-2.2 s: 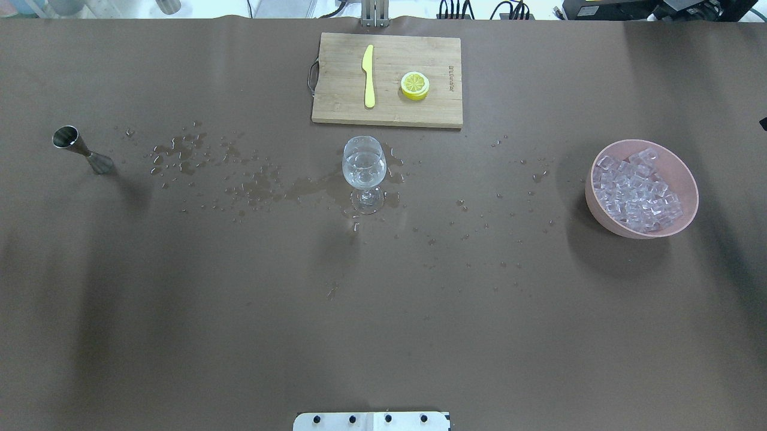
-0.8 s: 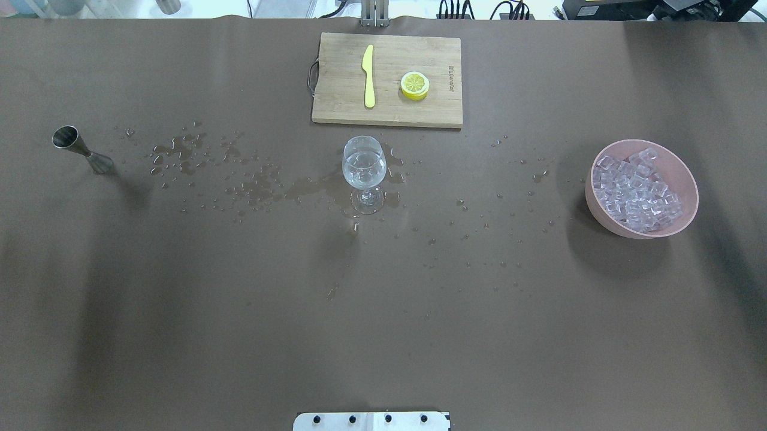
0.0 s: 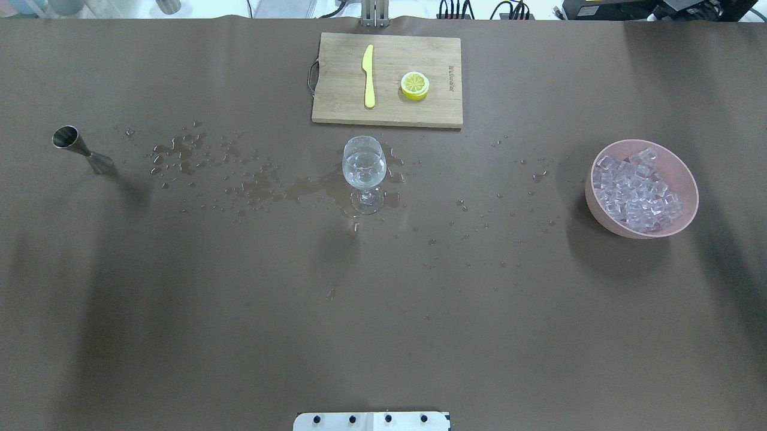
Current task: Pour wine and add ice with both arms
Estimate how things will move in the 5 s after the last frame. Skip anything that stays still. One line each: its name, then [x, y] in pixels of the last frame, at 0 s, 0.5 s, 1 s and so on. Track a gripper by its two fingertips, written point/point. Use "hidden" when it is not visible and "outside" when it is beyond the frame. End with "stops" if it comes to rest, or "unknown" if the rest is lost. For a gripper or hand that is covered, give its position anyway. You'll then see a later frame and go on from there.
robot's left gripper: outside outside outside outside outside outside outside/[6, 138] [7, 135]/[44, 149] [26, 141]/[65, 154] [32, 145]/[73, 157] [47, 149]/[87, 157]
robot's right gripper: outside outside outside outside outside [761, 148]/outside [752, 152]/outside stops

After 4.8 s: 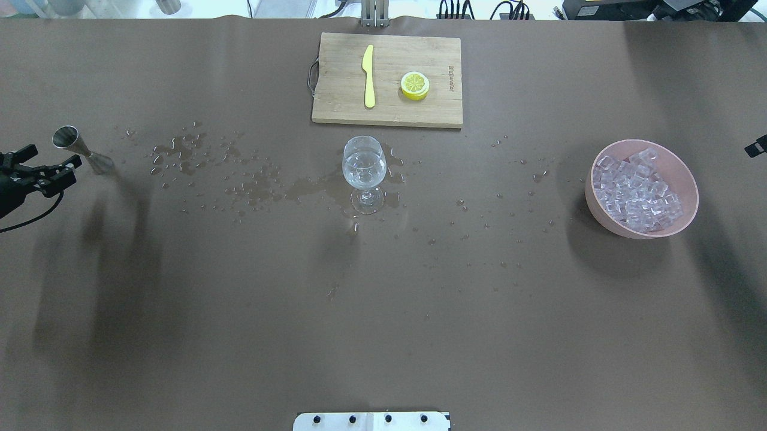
steel jigger: [84, 151] [84, 151] [84, 151] [84, 151] [84, 151] [84, 151] [84, 150] [90, 143] [121, 113] [169, 86] [241, 100]
robot's left gripper: [39, 148]/[80, 158] [62, 149]/[101, 155] [70, 152]/[109, 158] [78, 148]/[116, 153] [78, 144]/[115, 149] [75, 144]/[110, 149] [84, 143]/[106, 145] [94, 138]/[105, 140] [136, 104]/[147, 106] [172, 74]/[185, 77] [265, 100]/[279, 104]

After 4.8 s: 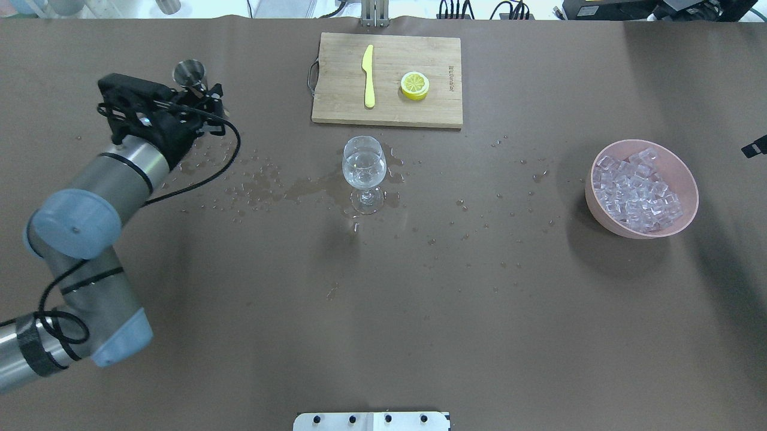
steel jigger: [199, 89] [291, 113] [309, 120] [317, 124] [325, 128] [325, 130] [323, 132] [322, 132] [322, 129] [320, 124] [288, 108]
robot's left gripper: [211, 84]/[225, 88] [294, 109]/[308, 114] [302, 110]/[315, 118] [309, 108]/[320, 118] [314, 117]/[324, 128] [319, 119]/[326, 131] [323, 118]/[328, 131] [320, 119]/[323, 132] [323, 115]/[324, 128] [320, 111]/[320, 124] [295, 84]/[301, 98]

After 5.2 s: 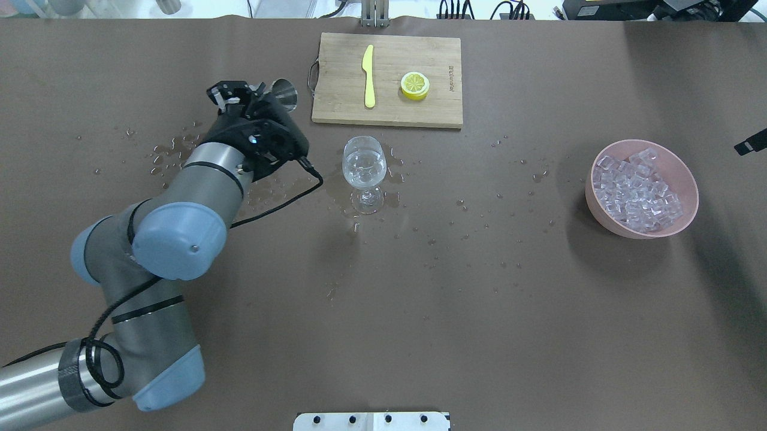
steel jigger: [271, 101] [198, 110] [136, 119] [75, 128] [49, 130] [47, 132] [51, 136] [54, 141] [58, 151] stops
robot's left gripper: [260, 87]/[270, 99] [198, 100]/[210, 107] [117, 115]/[128, 119] [69, 125]/[79, 129] [60, 128]/[70, 131] [56, 127]/[67, 129] [59, 130]/[69, 133] [63, 137]/[74, 139] [54, 138]/[83, 145] [40, 142]/[79, 152] [31, 155]/[68, 166]
robot's right gripper: [740, 150]/outside [737, 148]/outside [732, 149]/[764, 130] [726, 147]/[758, 128] [725, 145]/[757, 126] [724, 146]/[755, 127] stops

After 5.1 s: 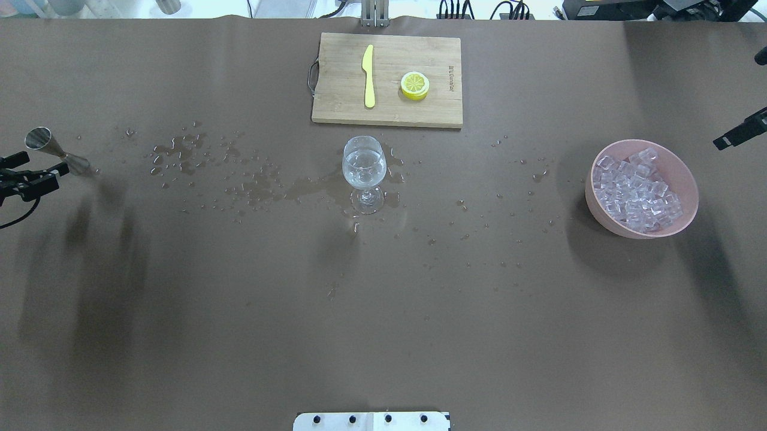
clear ice cube: [627, 202] [627, 202] [627, 202] [627, 202] [627, 202] [627, 202] [626, 197] [624, 189] [585, 175] [494, 152] [403, 130]
robot's left gripper: [30, 156]/[67, 166] outside/[29, 172] outside outside outside outside outside outside outside stops
robot's right gripper: [719, 145]/[750, 125] [716, 142]/[747, 122] [695, 139]/[729, 122] [661, 149]/[700, 138] [640, 183]/[680, 173] [627, 202]/[666, 192] [628, 204]/[660, 196] [631, 199]/[642, 196] [602, 165]/[614, 163] [470, 139]/[484, 141] [363, 122]/[378, 126]

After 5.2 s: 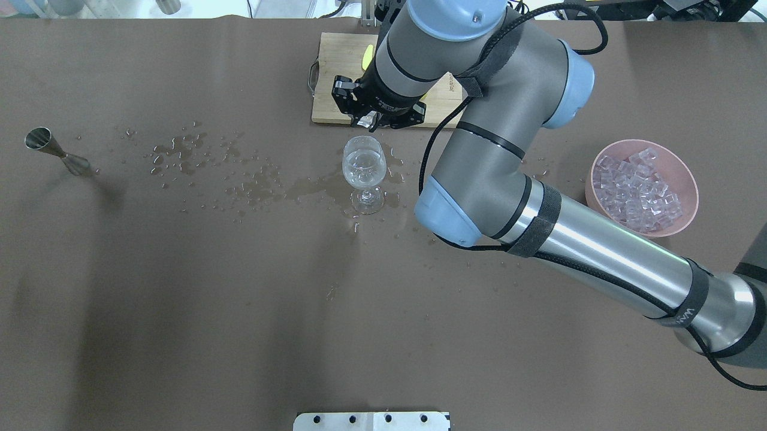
clear ice cube: [368, 121] [367, 131] [365, 150] [364, 163] stops
robot's right gripper: [355, 123]/[370, 127] [356, 132]/[370, 136] [348, 136]/[374, 143] [356, 138]/[408, 151] [500, 140]/[547, 143] [678, 142]/[722, 130] outside outside outside outside outside

